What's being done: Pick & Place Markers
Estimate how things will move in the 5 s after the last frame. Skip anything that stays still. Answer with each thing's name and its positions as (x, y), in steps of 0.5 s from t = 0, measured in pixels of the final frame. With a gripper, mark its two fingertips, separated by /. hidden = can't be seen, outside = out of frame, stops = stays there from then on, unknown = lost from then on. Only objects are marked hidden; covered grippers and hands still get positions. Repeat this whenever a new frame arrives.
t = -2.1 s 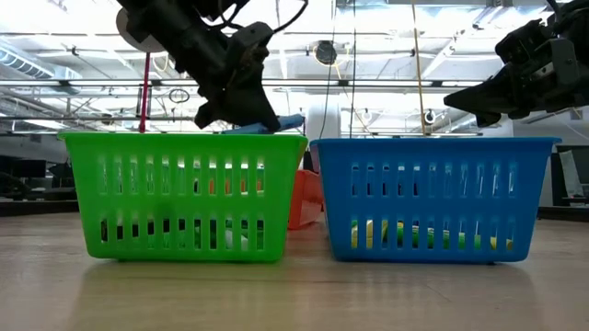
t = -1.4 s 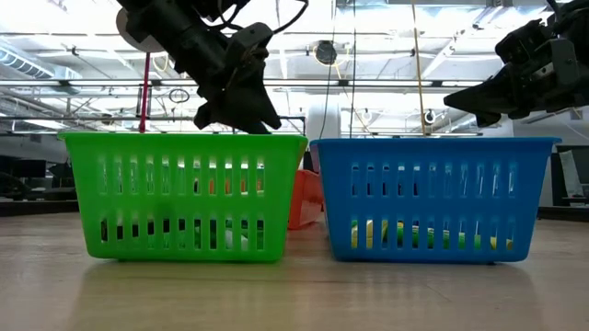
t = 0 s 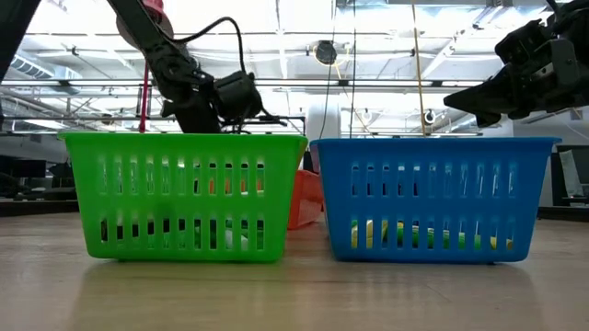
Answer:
robot's left gripper: (234, 206)/(252, 204) (228, 190)/(243, 189) (217, 184)/(226, 186) (194, 195)/(203, 197) (195, 201)/(200, 205) (202, 216)/(205, 219) (206, 214)/(208, 216) (198, 209)/(200, 212) (203, 170)/(206, 172) (266, 112)/(273, 105) (275, 123)/(284, 115)

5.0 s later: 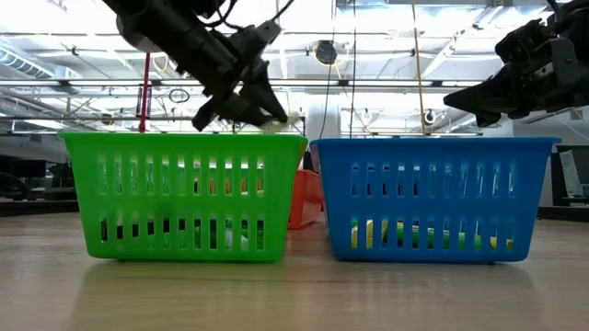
robot's left gripper: (275, 123)/(284, 115) (282, 123)/(290, 115) (238, 162)/(249, 159) (207, 176)/(227, 168) (210, 200)/(231, 195) (198, 211)/(220, 208) (187, 206)/(208, 207) (185, 203)/(206, 205) (187, 202)/(208, 206) (188, 202)/(208, 205) (197, 203)/(203, 204)

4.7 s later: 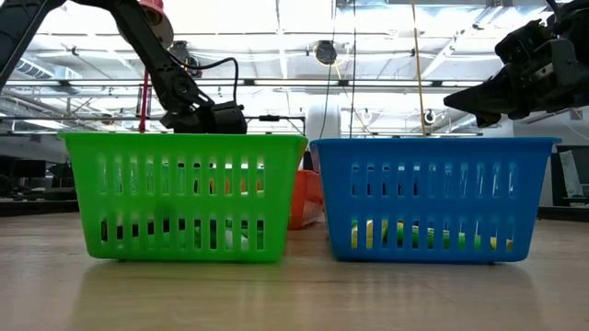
coral marker: hidden hidden (234, 163) (274, 137) (277, 152) hidden hidden hidden hidden hidden hidden
robot's left gripper: (191, 202)/(206, 204) (204, 202)/(209, 203) (238, 156)/(244, 155) (282, 126)/(287, 123) (280, 161)/(286, 157) (278, 165)/(286, 159) (285, 144)/(293, 139) (245, 165)/(259, 159) (244, 182)/(262, 179) (241, 205)/(259, 205) (233, 203)/(251, 205)

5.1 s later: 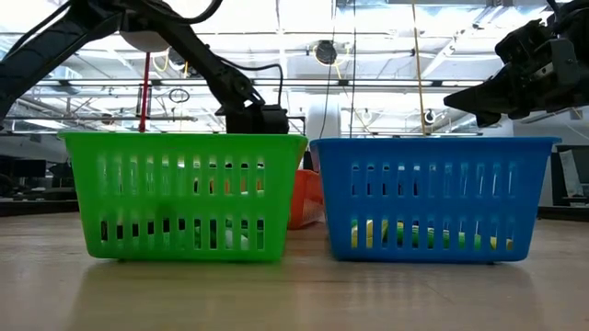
robot's left gripper: (233, 203)/(251, 205) (240, 204)/(249, 205) (244, 191)/(248, 193) (272, 136)/(276, 137) (261, 145)/(266, 146) (272, 158)/(286, 157) (264, 153)/(274, 143) (262, 72)/(268, 41) (264, 26)/(259, 3) (254, 42)/(239, 16) (182, 37)/(159, 8)

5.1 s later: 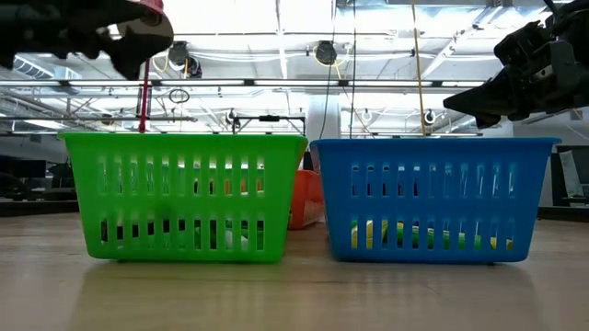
robot's left gripper: (171, 38)/(148, 11) (151, 69)/(133, 47) (152, 89)/(136, 71) stops

